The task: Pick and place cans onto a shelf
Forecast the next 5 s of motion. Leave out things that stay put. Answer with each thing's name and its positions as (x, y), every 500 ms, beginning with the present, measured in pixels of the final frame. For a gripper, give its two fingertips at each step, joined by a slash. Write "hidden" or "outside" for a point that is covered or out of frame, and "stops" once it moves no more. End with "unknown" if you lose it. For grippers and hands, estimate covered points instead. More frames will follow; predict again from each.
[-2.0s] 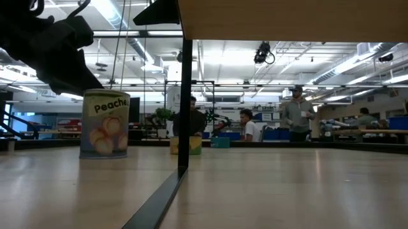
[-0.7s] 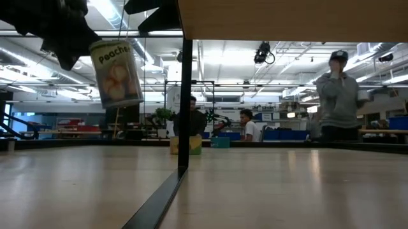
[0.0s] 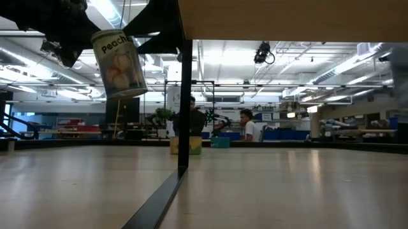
peaches can: (119, 64) (126, 53) (140, 49) (150, 37) hidden hidden hidden hidden hidden hidden hidden
robot's left gripper: (116, 44)/(116, 44) (120, 35)/(120, 35) (138, 25)/(138, 25) (137, 27)/(137, 24) outside (129, 5)/outside (130, 7)/outside stops
robot's right gripper: (124, 30)/(137, 49) (122, 30)/(135, 48) (120, 22)/(131, 43) (120, 20)/(130, 40) outside outside outside outside outside outside outside

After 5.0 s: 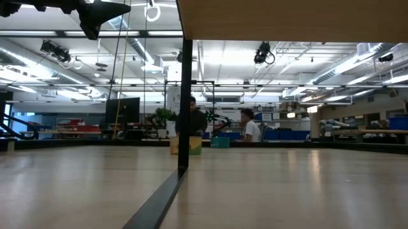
robot's right gripper: outside outside outside outside outside outside outside outside outside (124, 71)/(146, 82) (144, 99)/(165, 103)

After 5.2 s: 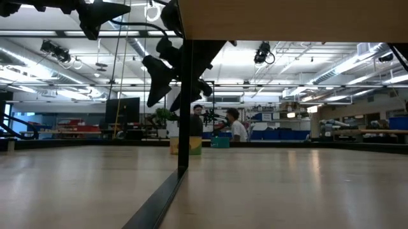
robot's right gripper: (148, 104)/(171, 109) (146, 67)/(171, 79) (165, 108)/(188, 113) (163, 130)/(181, 132) (174, 142)/(190, 140) (174, 141)/(186, 141) (168, 79)/(180, 87) outside/(218, 10) outside outside outside

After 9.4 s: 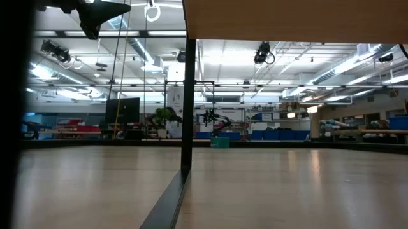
robot's right gripper: outside outside outside/(235, 14) (187, 27)/(198, 49) (176, 81)/(196, 88) (187, 93)/(209, 100) (207, 114)/(228, 121) (211, 124)/(234, 127) (211, 140)/(233, 142) (213, 141)/(232, 142) (204, 147)/(222, 143)

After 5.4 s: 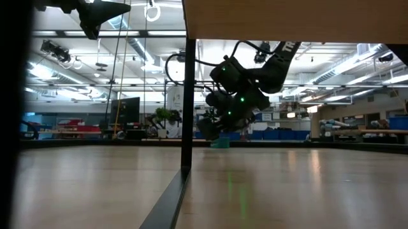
small teal can: (220, 142) (219, 142) (219, 142) (219, 142) (218, 141) (218, 139) (219, 139) (223, 139) (230, 139) (235, 138) (234, 138)
robot's right gripper: (207, 138)/(225, 132) (206, 141)/(223, 136) (205, 138)/(221, 133) (205, 139)/(221, 133) (203, 143)/(218, 140) (201, 146)/(216, 138) (209, 135)/(227, 126) (212, 129)/(231, 124) (217, 131)/(236, 126) (224, 133)/(243, 132) (224, 135)/(241, 134)

